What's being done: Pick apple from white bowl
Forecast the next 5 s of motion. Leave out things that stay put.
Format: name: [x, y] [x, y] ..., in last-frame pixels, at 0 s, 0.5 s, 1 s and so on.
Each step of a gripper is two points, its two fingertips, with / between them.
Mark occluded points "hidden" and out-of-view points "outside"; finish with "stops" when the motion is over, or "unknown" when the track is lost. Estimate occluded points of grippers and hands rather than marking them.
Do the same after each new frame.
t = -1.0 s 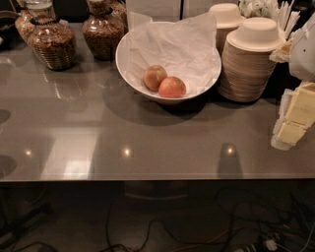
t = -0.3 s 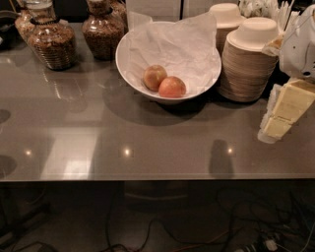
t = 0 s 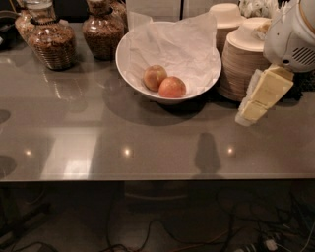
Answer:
robot gripper with yellow fingers: [244, 124]/[240, 120] [213, 96]/[210, 92] [192, 73]/[190, 69] [184, 66]/[182, 62] [185, 67]/[183, 63] [174, 74]/[171, 70] [167, 77]/[164, 72] [161, 88]/[161, 81] [159, 94]/[162, 85] [160, 95]/[164, 86] [163, 97]/[167, 87]

